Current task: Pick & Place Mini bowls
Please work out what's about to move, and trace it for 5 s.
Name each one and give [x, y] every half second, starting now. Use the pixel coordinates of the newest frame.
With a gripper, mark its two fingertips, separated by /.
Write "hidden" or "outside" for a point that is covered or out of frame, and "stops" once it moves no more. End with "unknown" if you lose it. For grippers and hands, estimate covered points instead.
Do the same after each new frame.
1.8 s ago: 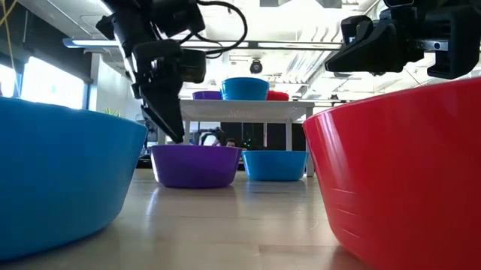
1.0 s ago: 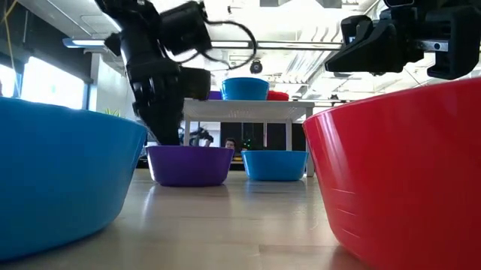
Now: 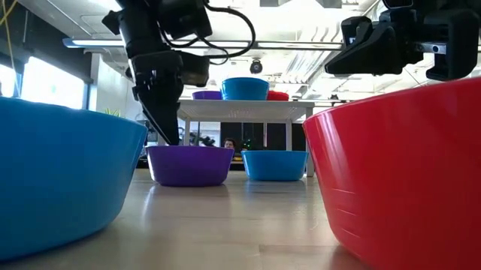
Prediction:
purple bowl: [190, 166] [190, 166] [197, 149] [182, 159] [175, 132] [179, 64] [193, 44] [207, 64] [210, 80] [209, 89] [206, 92]
robot's left gripper: [175, 147]/[175, 144] [169, 147]/[170, 146] [172, 162]/[172, 160] [169, 175]/[169, 175] [182, 138]/[182, 138] [182, 71]/[182, 71] [178, 65]/[178, 65] [198, 74]/[198, 74] [200, 93]/[200, 93] [197, 96]/[197, 96] [195, 96]/[202, 92]

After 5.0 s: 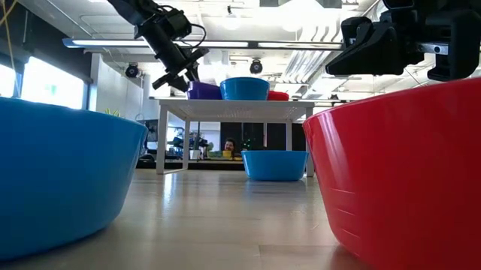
blue bowl: [275, 165] [275, 165] [275, 165] [275, 165] [275, 165] [275, 165] [275, 165] [278, 166] [281, 167] [281, 167] [285, 158]
robot's left gripper: [195, 96]/[202, 92] [192, 87]/[198, 83] [193, 80]/[193, 80] [198, 62]/[198, 62] [190, 89]/[190, 89] [176, 98]/[176, 98] [176, 98]/[176, 98] [174, 102]/[174, 102] stops
robot's right gripper: [329, 70]/[329, 70] [329, 70]/[329, 70] [329, 70]/[329, 70] [328, 70]/[328, 70] [324, 72]/[324, 72] [312, 109]/[317, 113] [304, 145]/[312, 149] [294, 155]/[297, 156] [291, 142]/[291, 142] [313, 151]/[302, 144] [307, 174]/[306, 174]

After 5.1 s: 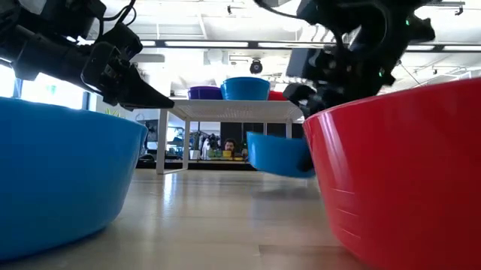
blue bowl: [286, 155] [248, 54] [248, 61] [251, 75] [250, 86] [250, 86] [247, 86] [241, 86] stops
robot's left gripper: [173, 104]/[173, 104] [174, 102]/[174, 102] [174, 102]/[174, 102] [174, 102]/[174, 102] [174, 102]/[174, 102] [173, 104]/[173, 104] [173, 104]/[173, 104] [173, 105]/[173, 105] [167, 112]/[167, 112] [168, 110]/[168, 110] [104, 96]/[98, 92]
robot's right gripper: [303, 169]/[302, 169] [251, 58]/[251, 58] [244, 64]/[244, 64] [244, 74]/[245, 74] [242, 70]/[243, 71] [280, 74]/[280, 74] [273, 81]/[273, 81] [272, 75]/[272, 75] [265, 48]/[265, 48] [297, 43]/[297, 43] [317, 54]/[317, 54]

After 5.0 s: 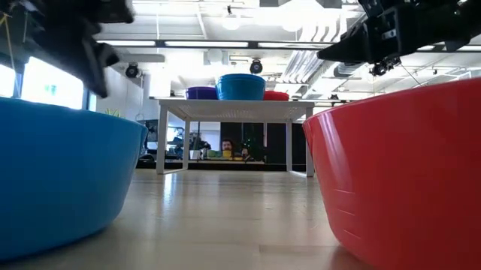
purple bowl: hidden hidden hidden hidden [101, 151] [129, 155] [136, 163] [136, 164] [136, 164] [142, 164] [150, 165]
robot's left gripper: [104, 96]/[98, 92] outside outside outside [72, 143]/[71, 143] [134, 147]/[134, 147] [115, 139]/[111, 139] [96, 130]/[96, 130] [118, 141]/[120, 138] [119, 157]/[120, 156] [119, 154]/[119, 153]

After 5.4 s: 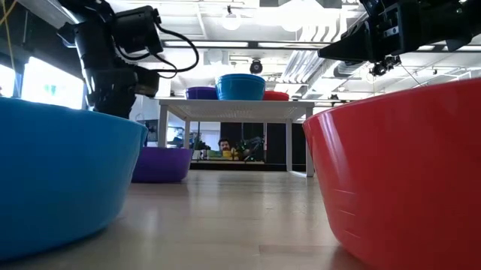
purple bowl: [156, 165] [152, 138] [148, 111] [183, 46] [205, 64] [207, 80] [205, 90] stops
robot's left gripper: [126, 147]/[127, 145] [130, 160]/[131, 156] [140, 133]/[140, 133] [175, 45]/[175, 45] [195, 68]/[195, 68] [193, 86]/[193, 86] [190, 87]/[195, 85] [185, 75]/[187, 74] [181, 73]/[181, 73] [171, 88]/[171, 88] [169, 93]/[169, 93]
robot's right gripper: [318, 53]/[318, 53] [318, 53]/[318, 53] [318, 53]/[318, 53] [318, 54]/[318, 54] [317, 55]/[317, 55] [317, 55]/[317, 55] [317, 55]/[317, 55] [319, 59]/[319, 59] [320, 68]/[319, 68] [346, 60]/[339, 62] outside

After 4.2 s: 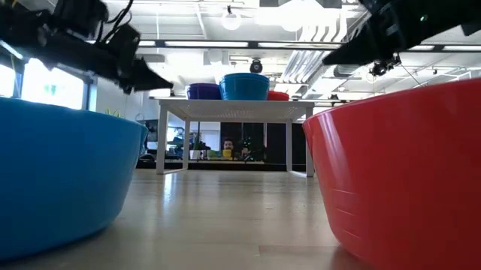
red bowl: [428, 176] [428, 176] [428, 176] [406, 174] [379, 171] [357, 168] [356, 168] [354, 167] [345, 160] [314, 65] [287, 48]
robot's left gripper: [173, 85]/[173, 85] [170, 90]/[171, 89] [169, 95]/[169, 95] [168, 97]/[168, 97] stops
robot's right gripper: [324, 61]/[323, 62] [387, 59]/[361, 62] outside outside [431, 138]/[429, 137] [379, 136]/[370, 134] [392, 107]/[375, 107] [372, 162]/[357, 154] [359, 166]/[359, 166] [328, 41]/[328, 41] [276, 40]/[276, 40]

